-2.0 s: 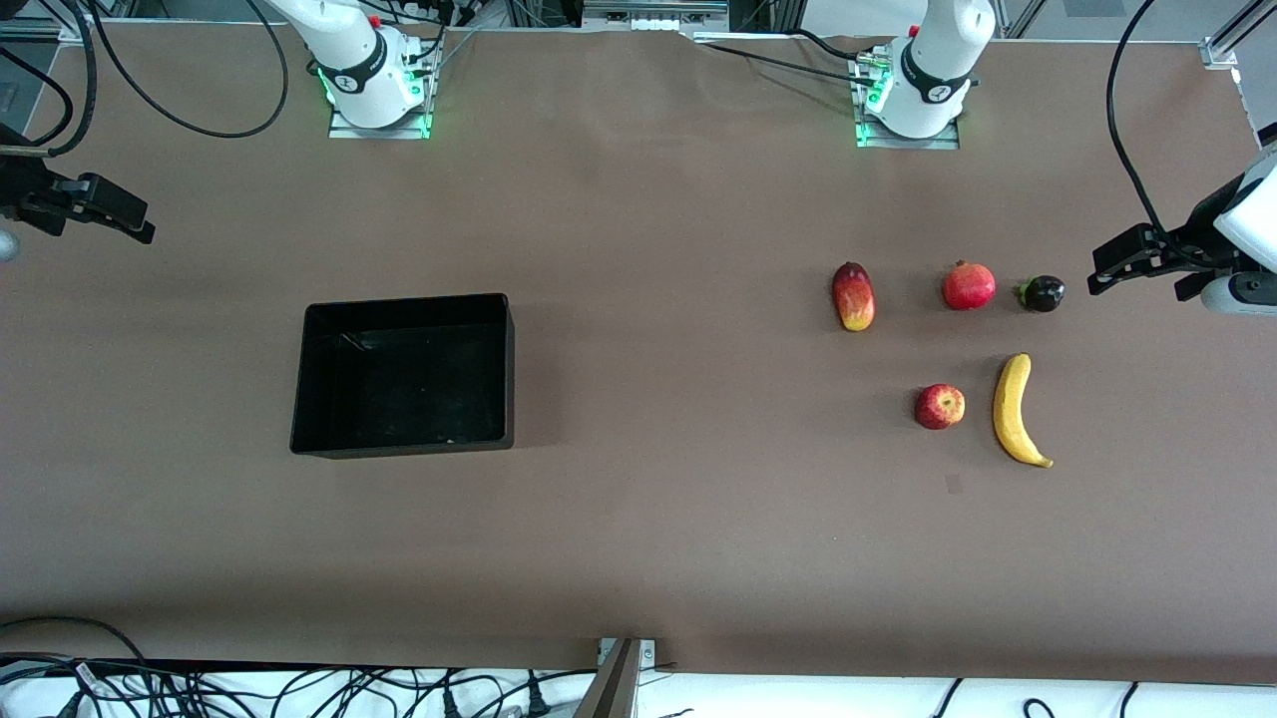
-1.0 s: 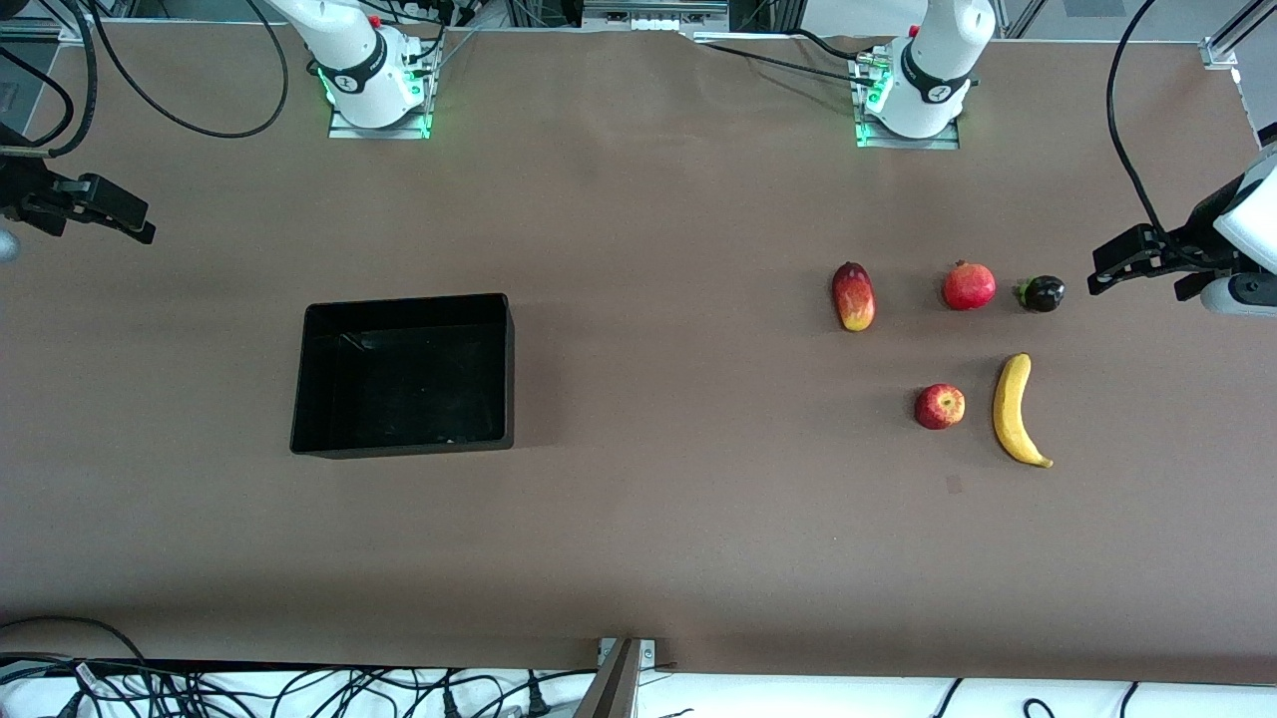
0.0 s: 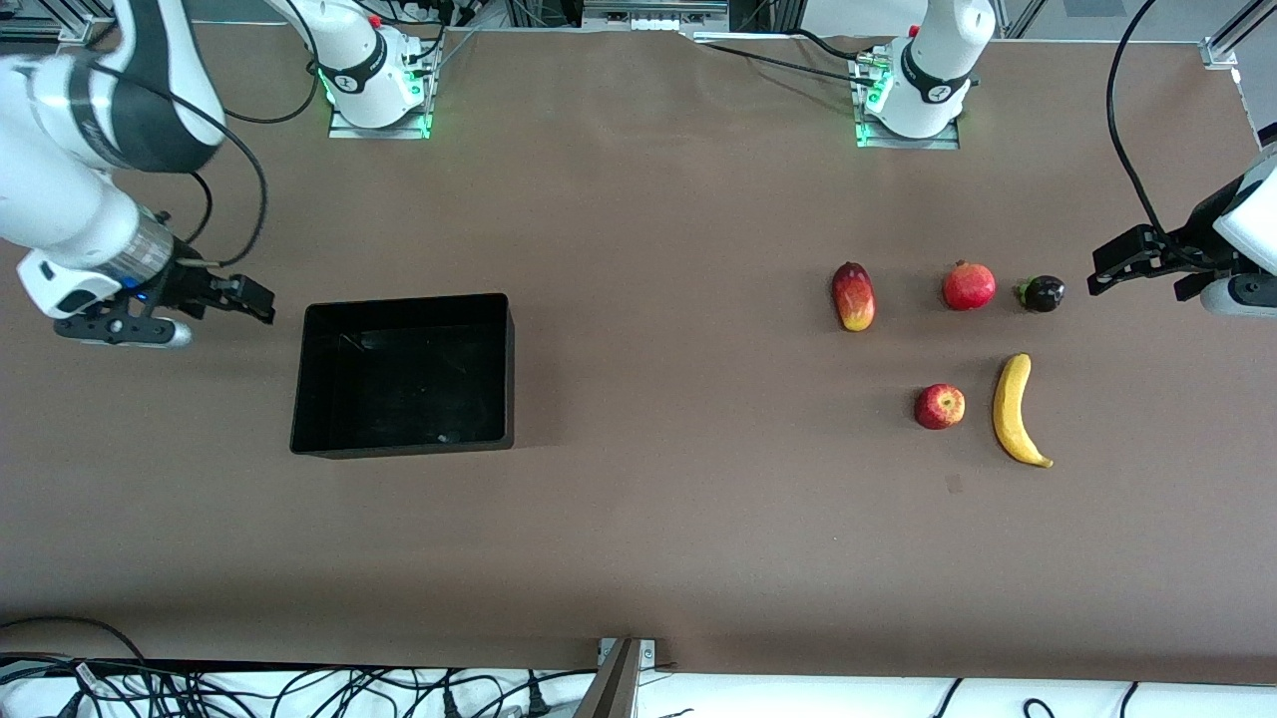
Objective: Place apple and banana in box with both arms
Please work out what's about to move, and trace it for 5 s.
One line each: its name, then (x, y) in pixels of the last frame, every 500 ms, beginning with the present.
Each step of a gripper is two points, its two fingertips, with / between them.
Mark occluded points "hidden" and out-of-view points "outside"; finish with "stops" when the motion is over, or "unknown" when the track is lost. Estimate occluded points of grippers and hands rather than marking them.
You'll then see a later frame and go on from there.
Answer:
black box: (403, 375) (403, 375) (403, 375) (404, 379) (405, 389) (442, 396) (549, 405) (638, 395) (727, 386) (762, 387) (762, 387)
robot's right gripper: (199, 311)/(264, 316) (260, 344)/(315, 351) (283, 360)/(333, 366) (311, 373)/(327, 375) (317, 378)/(320, 378) (337, 392)/(339, 392) (444, 391)/(447, 391) (601, 385)/(603, 386) (651, 380)/(653, 380) (657, 380)/(662, 380) (642, 387)/(686, 385)

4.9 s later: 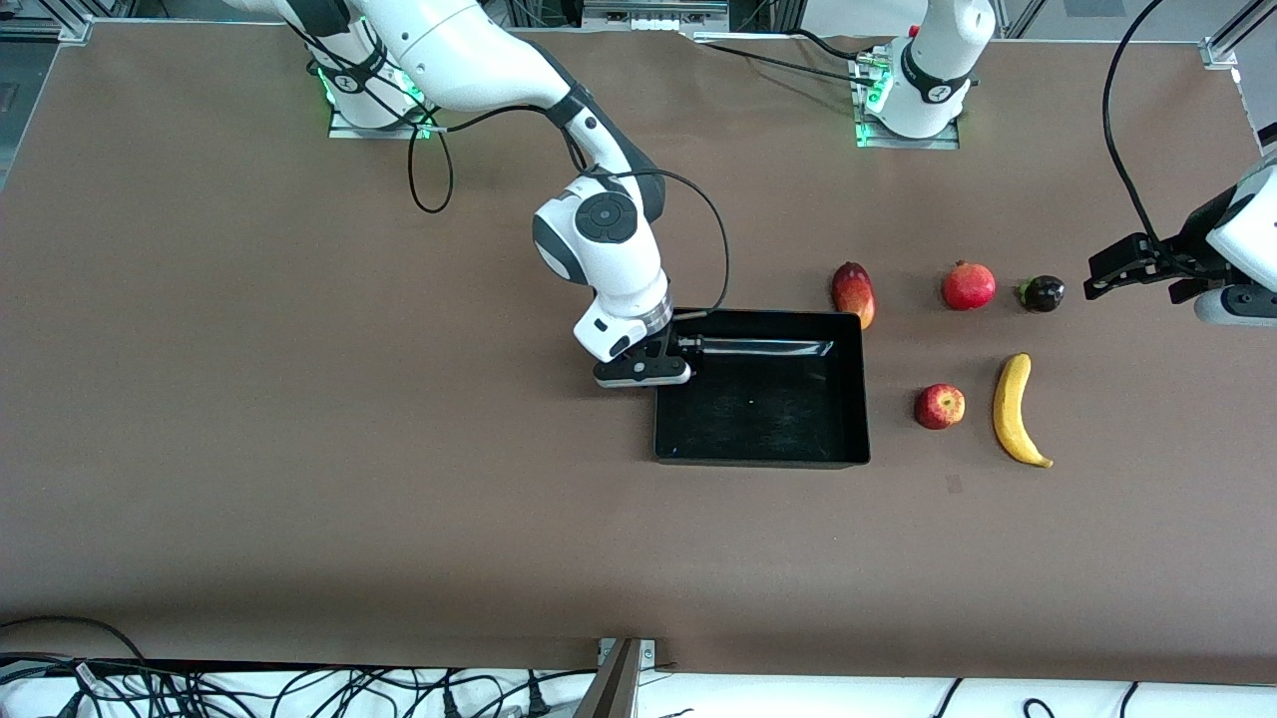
red apple: (940, 407) (940, 407) (940, 407) (940, 407) (940, 407) (940, 407) (939, 407) (931, 403) (918, 393) hidden hidden
robot's left gripper: (1088, 292)/(1167, 296) (1067, 324)/(1142, 327) (1020, 401)/(1084, 401) (982, 436)/(1040, 436) (933, 432)/(987, 431) (925, 427)/(977, 421) (909, 415)/(959, 408) (911, 412)/(949, 406) (883, 392)/(924, 384) (820, 364)/(861, 352) (768, 363)/(809, 353)
robot's right gripper: (647, 386)/(686, 384) (580, 367)/(645, 365) (373, 366)/(447, 351) (167, 317)/(248, 308) (107, 276)/(190, 264) (92, 264)/(176, 253) (57, 272)/(143, 261) (5, 224)/(93, 219) (24, 218)/(110, 213) stops

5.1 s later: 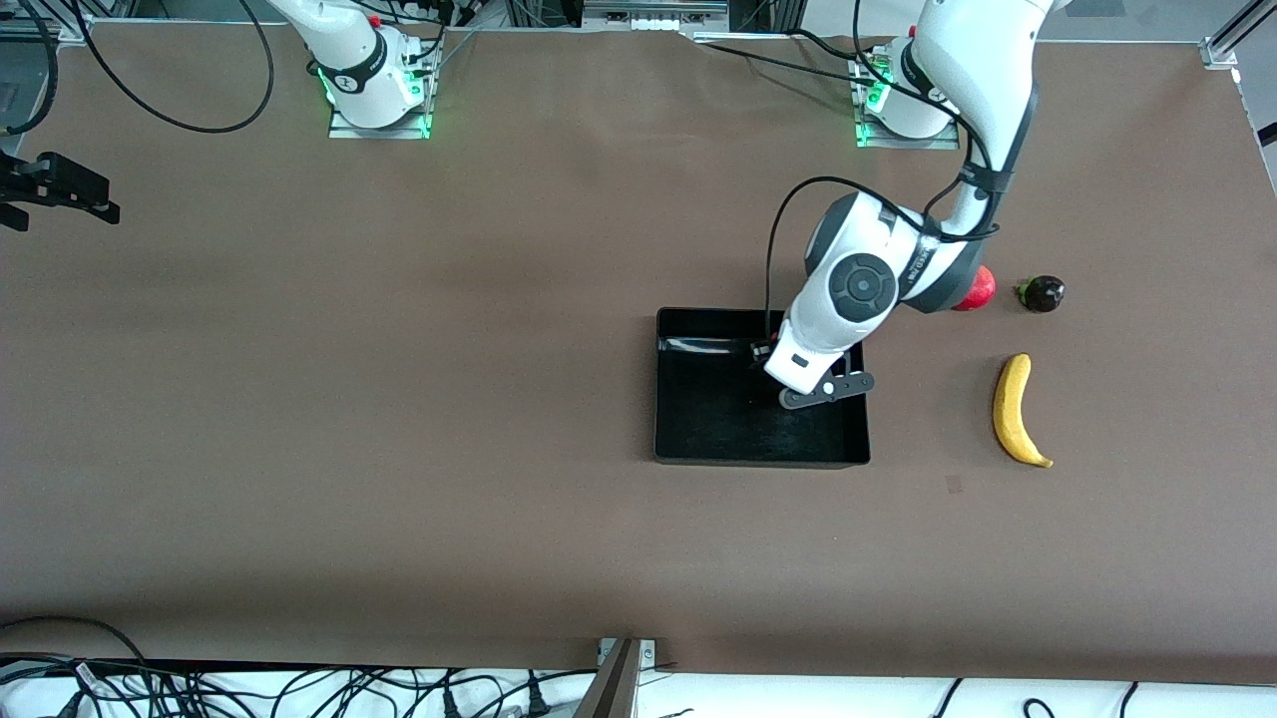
robot's left gripper: (761, 362)/(801, 353) (722, 362)/(760, 355) (706, 358)/(743, 351) (704, 360)/(741, 353) (698, 361)/(747, 351) (707, 338)/(760, 326) (796, 339)/(854, 326) (924, 356)/(985, 354) (984, 383)/(1042, 389) (988, 408)/(1044, 417) (988, 409)/(1043, 418)

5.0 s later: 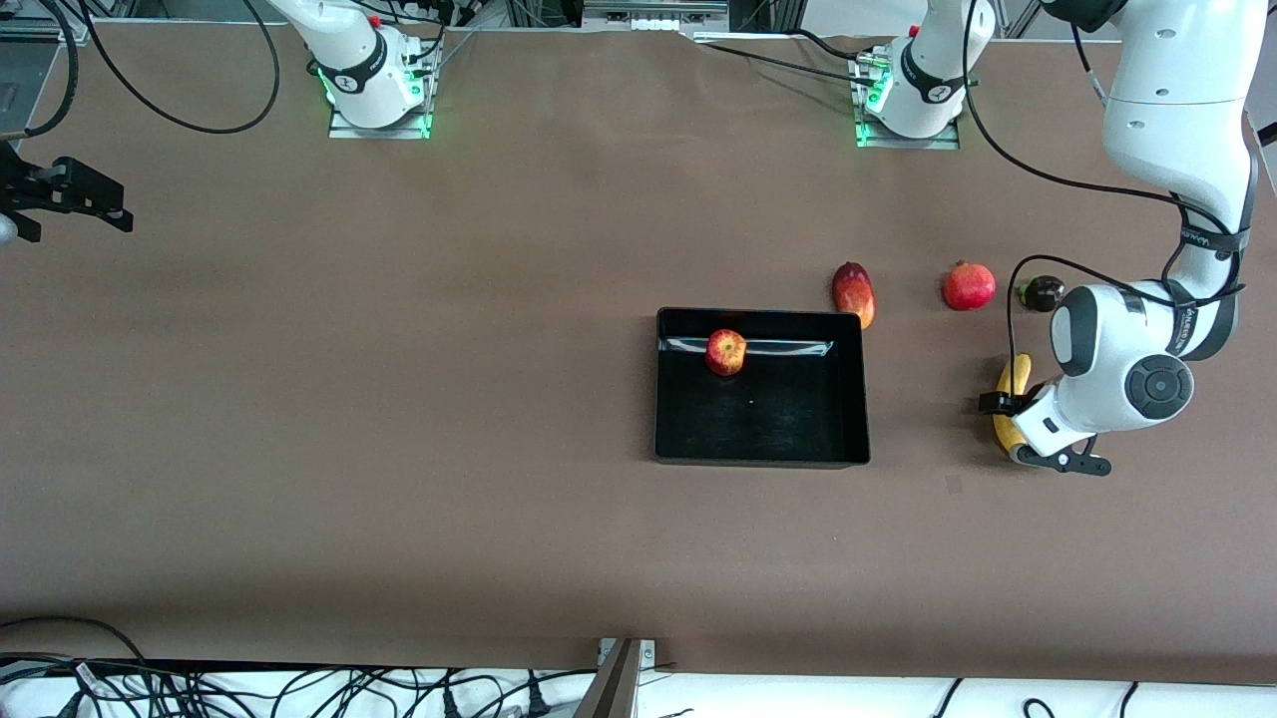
yellow banana: (1016, 413) (1017, 413) (1020, 408) (988, 377) (908, 357) (847, 364) (820, 372) (806, 380) (799, 389) (793, 397) (790, 403)
robot's left gripper: (988, 410)/(1043, 418) (995, 413)/(1025, 417) (1001, 412)/(1020, 415) (963, 377)/(984, 378) (871, 358)/(892, 355) (823, 370)/(843, 366) (796, 380)/(816, 375) (780, 394)/(800, 389) (776, 402)/(795, 396) stops

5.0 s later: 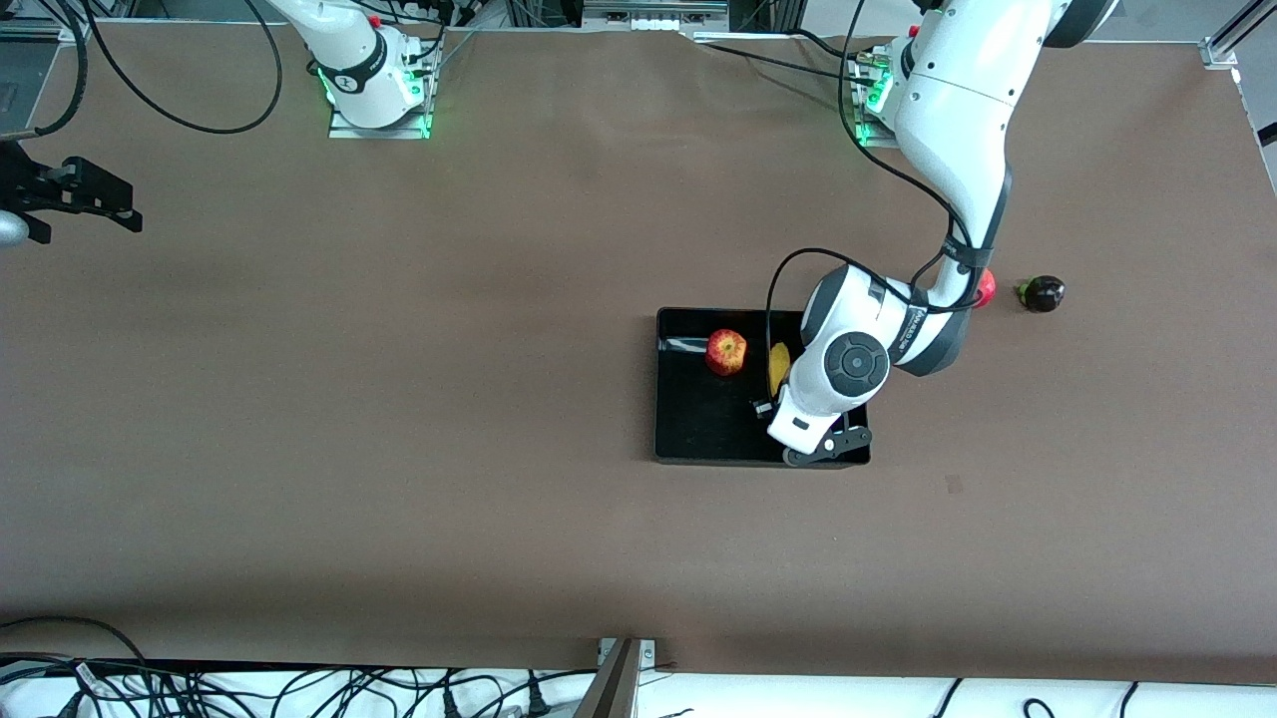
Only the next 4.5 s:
robot's left gripper: (773, 410)/(790, 404) (770, 412)/(793, 405) (762, 415)/(801, 403) (761, 404)/(811, 389) (769, 376)/(824, 361) (834, 344)/(897, 332) (971, 291)/(1042, 282) (1116, 255)/(1194, 248) (1154, 245)/(1241, 239) (1147, 251)/(1236, 254)

